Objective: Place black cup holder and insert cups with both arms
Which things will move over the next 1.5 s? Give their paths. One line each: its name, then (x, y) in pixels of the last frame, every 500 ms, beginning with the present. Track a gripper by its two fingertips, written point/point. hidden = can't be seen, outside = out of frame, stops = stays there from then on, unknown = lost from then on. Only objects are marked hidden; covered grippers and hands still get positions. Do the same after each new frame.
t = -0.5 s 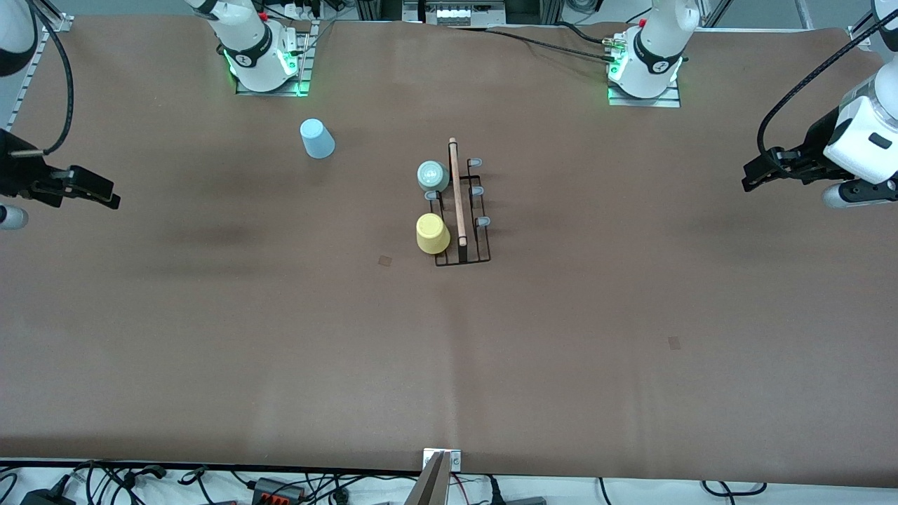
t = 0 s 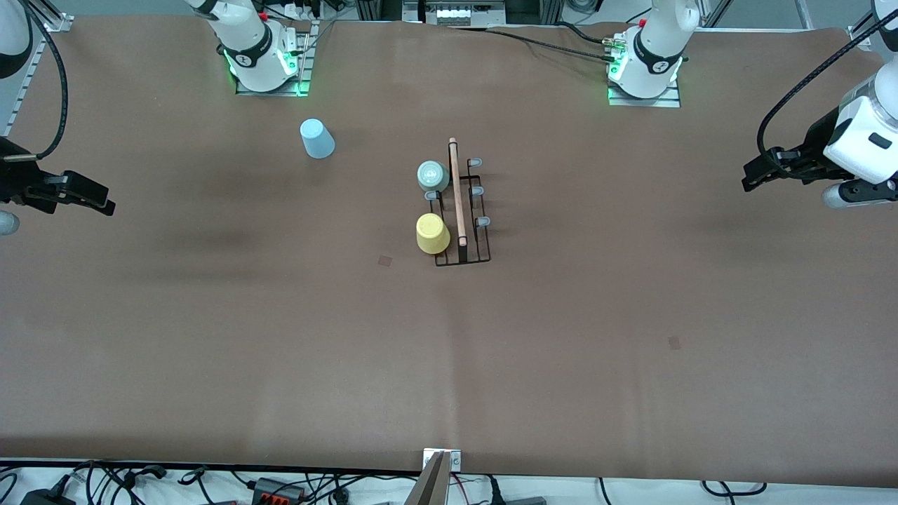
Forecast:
robot's right gripper: (56, 209)/(110, 211) (57, 208)/(111, 210) (61, 190)/(114, 192) (62, 183)/(115, 185)

